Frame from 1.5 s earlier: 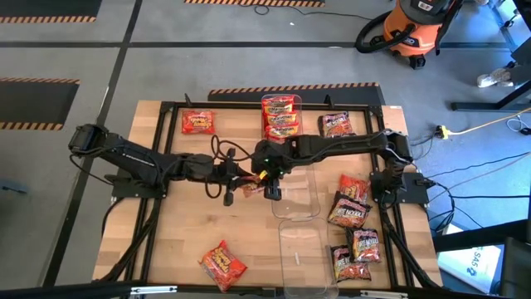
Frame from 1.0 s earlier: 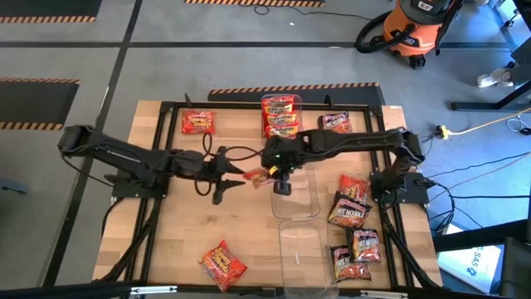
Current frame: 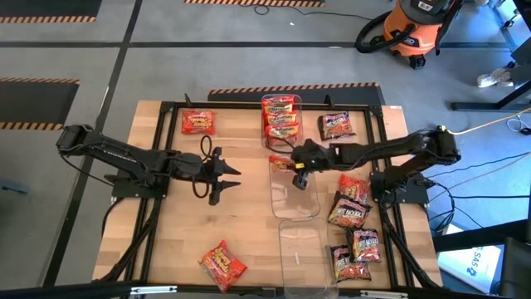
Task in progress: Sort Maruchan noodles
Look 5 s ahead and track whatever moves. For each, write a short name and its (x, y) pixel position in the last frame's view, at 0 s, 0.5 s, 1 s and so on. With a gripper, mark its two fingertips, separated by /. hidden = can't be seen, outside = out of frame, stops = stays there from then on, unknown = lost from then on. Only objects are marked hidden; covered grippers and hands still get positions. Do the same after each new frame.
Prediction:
red Maruchan noodle packet: (285, 164) (285, 165) (286, 165) (287, 166) (289, 169) (291, 173) (292, 192) (292, 194) (292, 194) (285, 194) (275, 194)
robot's right gripper: (287, 166)/(288, 163) (289, 170)/(290, 166) (287, 172)/(291, 163) (289, 161)/(295, 150) (289, 156)/(296, 146) (288, 159)/(294, 148) (288, 172)/(291, 160) (289, 193)/(289, 181) (288, 191)/(288, 187) (289, 186)/(289, 186) (277, 185)/(277, 185)

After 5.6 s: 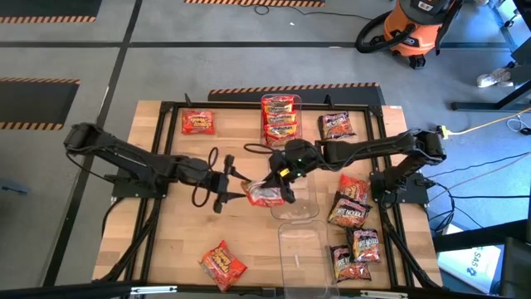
red Maruchan noodle packet: (264, 194) (263, 194) (261, 195) (262, 181) (263, 171) (262, 173) (263, 175) (277, 166) (288, 162) stops
robot's left gripper: (251, 182)/(248, 195) (253, 181)/(251, 194) (252, 188)/(252, 191) (252, 184)/(252, 184) (250, 173)/(250, 174) (250, 175)/(250, 175) (249, 179)/(250, 181) (245, 176)/(245, 183) (240, 180)/(241, 187) stops
robot's right gripper: (261, 187)/(261, 187) (258, 184)/(258, 184) (257, 186)/(256, 181) (275, 179)/(274, 164) (269, 181)/(270, 165) (260, 180)/(261, 164) (261, 180)/(261, 174) (279, 168)/(279, 166) (290, 165)/(290, 163) (290, 168)/(290, 167) (289, 168)/(291, 160)

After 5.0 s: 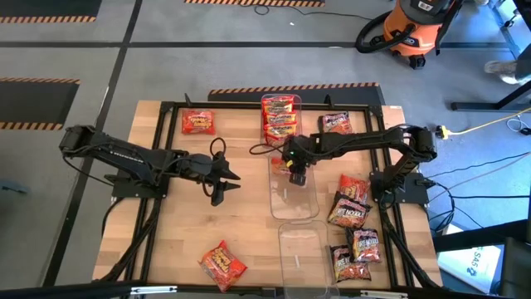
red Maruchan noodle packet: (223, 266) (223, 266) (223, 266) (223, 266) (223, 266) (223, 266) (224, 266) (227, 266) (230, 266) (229, 264) (233, 252)
robot's left gripper: (240, 180)/(241, 187) (240, 180)/(241, 186) (240, 180)/(241, 186) (240, 183)/(240, 190) (229, 216)/(227, 223) (206, 255)/(204, 262) (207, 271)/(204, 278) (214, 264)/(212, 271) (221, 258)/(219, 265) (217, 258)/(215, 266) (205, 252)/(203, 259)
robot's right gripper: (289, 168)/(291, 160) (288, 157)/(291, 148) (287, 157)/(290, 148) (272, 182)/(273, 172) (256, 207)/(257, 194) (239, 242)/(240, 224) (228, 258)/(235, 246) (227, 263)/(235, 252) (225, 268)/(233, 259) (225, 265)/(228, 261) (227, 254)/(228, 250)

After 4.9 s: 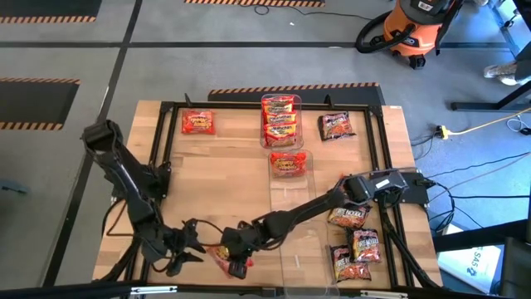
red Maruchan noodle packet: (229, 259) (250, 226) (271, 193) (290, 166) (296, 169) (295, 175) (291, 176) stops
robot's left gripper: (206, 254)/(204, 261) (204, 244)/(201, 251) (212, 232)/(210, 240) (223, 211)/(222, 219) (225, 204)/(225, 212) (225, 202)/(225, 209) (226, 200)/(226, 208) (226, 199)/(227, 207) (226, 199)/(227, 207) (226, 199)/(227, 207) (233, 176)/(236, 186)
robot's right gripper: (227, 258)/(228, 255) (240, 222)/(241, 218) (267, 190)/(268, 186) (282, 169)/(281, 166) (291, 173)/(291, 170) (292, 180)/(291, 177) (291, 180)/(290, 176) (287, 178)/(285, 168) (286, 176)/(284, 166) (289, 177)/(288, 167) (305, 181)/(305, 170)

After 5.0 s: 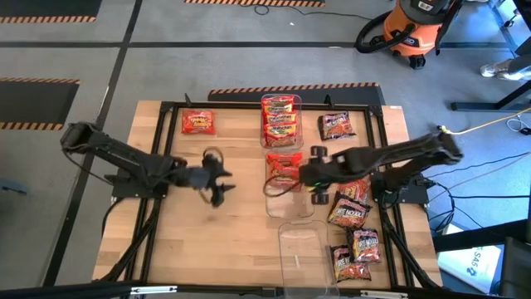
red Maruchan noodle packet: (198, 122) (198, 122) (199, 122) (204, 129) (210, 152) (213, 181) (213, 181) (213, 181) (221, 188) (224, 195) (224, 195)
robot's left gripper: (233, 176)/(236, 186) (210, 130)/(218, 135) (196, 117)/(205, 119) (203, 127)/(212, 132) (217, 151)/(220, 161) (223, 170)/(224, 182) (203, 170)/(210, 178) (212, 166)/(220, 171) (222, 180)/(226, 189) (218, 179)/(221, 189) (208, 181)/(214, 186)
robot's right gripper: (305, 181)/(305, 170) (307, 173)/(309, 162) (302, 174)/(304, 163) (301, 179)/(302, 169) (301, 180)/(302, 170) (300, 181)/(301, 171) (292, 178)/(293, 168) (276, 181)/(277, 170) (263, 184)/(263, 173) (248, 190)/(247, 179) (242, 194)/(242, 184)

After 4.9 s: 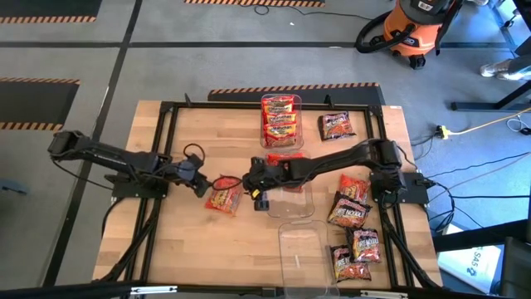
red Maruchan noodle packet: (224, 195) (224, 195) (224, 195) (225, 197) (227, 199) (227, 197) (228, 197) (233, 194) (242, 185) (258, 173) (273, 166)
robot's left gripper: (207, 179)/(213, 185) (210, 185)/(216, 189) (216, 187)/(221, 191) (216, 192)/(222, 196) (220, 197)/(225, 200) (226, 193)/(229, 196) (229, 193)/(229, 193) (232, 193)/(232, 193) (231, 181)/(231, 182) (245, 170)/(245, 171) (277, 163)/(277, 163)
robot's right gripper: (244, 192)/(244, 182) (239, 197)/(239, 188) (239, 197)/(239, 187) (240, 197)/(239, 187) (240, 196)/(240, 186) (240, 195)/(240, 186) (241, 193)/(241, 183) (263, 193)/(262, 182) (292, 194)/(291, 183) (317, 201)/(315, 191) (334, 200)/(332, 190)

